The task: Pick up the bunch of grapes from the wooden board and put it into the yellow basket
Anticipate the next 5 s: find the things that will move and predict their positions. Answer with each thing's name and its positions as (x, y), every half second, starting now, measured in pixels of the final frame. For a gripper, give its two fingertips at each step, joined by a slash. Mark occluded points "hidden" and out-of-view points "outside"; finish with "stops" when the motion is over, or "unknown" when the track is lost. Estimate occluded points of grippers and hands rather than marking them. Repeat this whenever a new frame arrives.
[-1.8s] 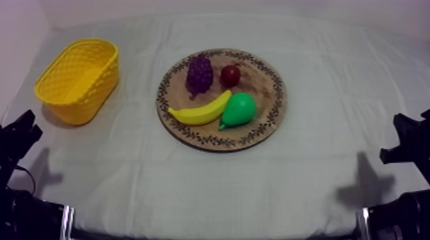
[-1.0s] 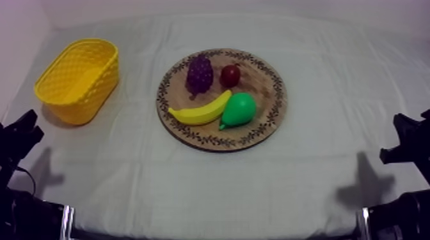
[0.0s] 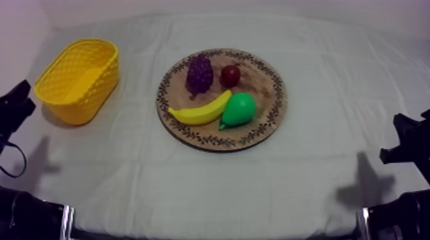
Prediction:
robot's left gripper: (30, 90)/(30, 90) (23, 50)/(23, 50) (26, 4)/(26, 4) outside outside (154, 6)/(154, 6) (177, 30)/(177, 30) (183, 33)/(184, 33) (166, 38)/(200, 40) (166, 43)/(208, 46) (177, 57)/(217, 62)

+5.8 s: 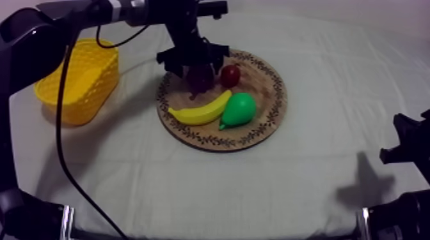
purple bunch of grapes: (200, 75) (200, 75) (201, 74) (195, 67) (179, 49) (130, 59) (84, 62) (70, 59) (76, 79) (84, 83) (92, 86)
robot's left gripper: (181, 74)/(216, 77) (182, 77)/(212, 79) (186, 77)/(213, 80) (185, 69)/(213, 72) (166, 51)/(197, 52) (115, 62)/(146, 60) (67, 68)/(95, 62) (57, 67)/(83, 61) (66, 88)/(91, 84) (67, 87)/(95, 82) (65, 84)/(97, 80)

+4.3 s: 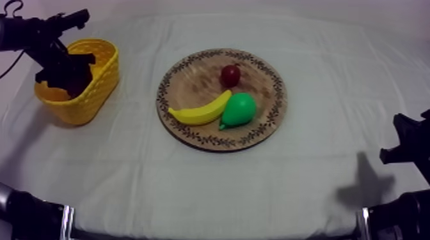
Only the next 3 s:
purple bunch of grapes: (79, 80) (91, 86) stops
robot's left gripper: (68, 88)/(94, 84) (66, 86)/(97, 82) (65, 78)/(88, 75) (60, 73)/(67, 72) (55, 101)/(56, 101) (52, 125)/(52, 125) (39, 120)/(39, 120)

